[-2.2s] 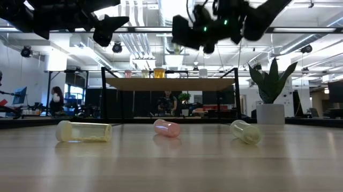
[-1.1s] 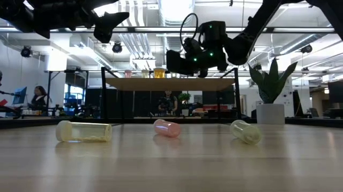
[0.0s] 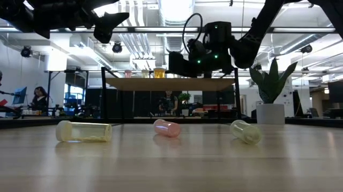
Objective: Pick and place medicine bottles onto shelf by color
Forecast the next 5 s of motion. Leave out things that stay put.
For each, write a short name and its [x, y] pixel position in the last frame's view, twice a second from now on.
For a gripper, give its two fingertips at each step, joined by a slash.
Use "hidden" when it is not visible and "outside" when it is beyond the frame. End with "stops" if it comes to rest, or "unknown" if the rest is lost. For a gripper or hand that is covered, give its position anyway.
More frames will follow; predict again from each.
pale yellow medicine bottle: [176, 72] [177, 74] [177, 74] [177, 74] [177, 74] [177, 74] [176, 75] [175, 78] [175, 79] [176, 79] [178, 78]
robot's right gripper: [172, 75]/[176, 76] [171, 78]/[177, 79] [172, 74]/[179, 75] [176, 61]/[184, 62] [179, 43]/[184, 46] [178, 53]/[181, 56] [173, 65]/[175, 67] [174, 66]/[176, 68] [175, 73]/[181, 74] [173, 82]/[180, 82] [176, 85]/[181, 86]

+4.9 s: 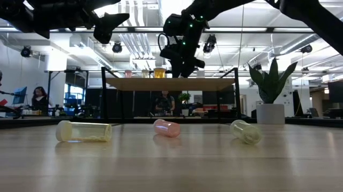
pale yellow medicine bottle: [178, 79] [178, 74] [175, 61] [172, 52] [170, 51] [166, 46] [165, 43] stops
robot's left gripper: [129, 16]/[121, 0] [129, 16]/[121, 1] [128, 17]/[121, 2] [128, 17]/[121, 2] [143, 26]/[143, 16] [159, 33]/[157, 26] [160, 39]/[158, 31] [160, 43]/[158, 35] [161, 47]/[160, 40] [162, 43]/[161, 37] [162, 42]/[161, 38]
robot's right gripper: [176, 85]/[181, 86] [179, 80]/[182, 81] [171, 63]/[174, 64] [172, 58]/[175, 60] [166, 54]/[169, 56] [163, 51]/[165, 53] [161, 48]/[163, 50] [161, 46]/[163, 48] [161, 48]/[163, 50] stops

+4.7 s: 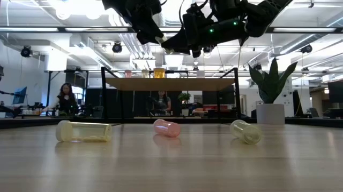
pale yellow medicine bottle: [165, 44] [165, 44] [166, 44] [164, 43] [164, 38] [166, 49] [166, 56] [157, 63] [135, 56] [122, 66] [123, 74]
robot's left gripper: [162, 43]/[161, 37] [162, 42]/[161, 38] [162, 42]/[161, 39] [161, 39]/[160, 36] [162, 33]/[162, 30] [164, 49]/[165, 47] [167, 53]/[168, 51] [153, 58]/[153, 56] [132, 51]/[133, 49] [120, 62]/[121, 60] [122, 71]/[123, 70]
robot's right gripper: [161, 48]/[163, 50] [161, 49]/[163, 50] [161, 48]/[164, 51] [169, 51]/[174, 54] [190, 37]/[195, 40] [194, 36]/[199, 39] [194, 37]/[199, 40] [195, 39]/[200, 42] [195, 38]/[200, 42] stops

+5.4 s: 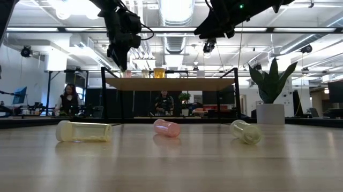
robot's left gripper: [122, 71]/[123, 69] [123, 70]/[124, 68] [121, 67]/[123, 64] [116, 51]/[118, 49] [114, 35]/[113, 24] [117, 25]/[114, 9] [135, 43]/[131, 26] [137, 73]/[130, 58] [111, 79]/[104, 65] [112, 81]/[106, 69] [111, 82]/[106, 69]
robot's right gripper: [194, 36]/[199, 40] [194, 36]/[199, 40] [194, 36]/[199, 40] [194, 37]/[199, 40] [195, 37]/[199, 42] [195, 24]/[196, 32] [213, 43]/[214, 54] [194, 97]/[196, 99] [172, 100]/[180, 104] [155, 128]/[168, 126] [161, 145]/[172, 139]

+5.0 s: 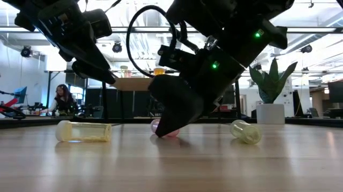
pink medicine bottle: [165, 128] [168, 128] [169, 109] [165, 65] [162, 59] [160, 54] [160, 53] [159, 53] [158, 51] [157, 45] [149, 40]
robot's left gripper: [111, 82]/[106, 69] [111, 82]/[106, 69] [120, 71]/[115, 56] [140, 44]/[133, 27] [151, 52]/[146, 37] [158, 54]/[151, 37] [159, 53]/[154, 41] [158, 52]/[156, 45] [157, 51]/[155, 45] [158, 43]/[155, 36] [146, 43]/[143, 37]
robot's right gripper: [161, 145]/[172, 139] [170, 146]/[176, 142] [176, 125]/[180, 124] [167, 75]/[170, 78] [163, 64]/[166, 68] [162, 62]/[165, 66] [162, 62]/[165, 66] [162, 62]/[165, 66] [161, 61]/[165, 67] [160, 58]/[164, 63] [168, 61]/[172, 67]

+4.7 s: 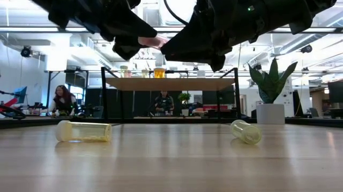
pink medicine bottle: [156, 42] [145, 38] [141, 34] [136, 44] [129, 60] [127, 64] [125, 68] [124, 72] stops
robot's left gripper: [156, 42]/[153, 35] [146, 38]/[143, 33] [141, 30]/[140, 27] [137, 44]/[137, 42] [125, 61]/[125, 60] [121, 68]/[122, 67] [121, 69]/[121, 68] [122, 72]/[122, 71] [122, 72]/[122, 70] [120, 72]/[121, 69] [119, 66]/[120, 64]
robot's right gripper: [160, 58]/[164, 63] [177, 54]/[182, 61] [187, 43]/[192, 49] stops

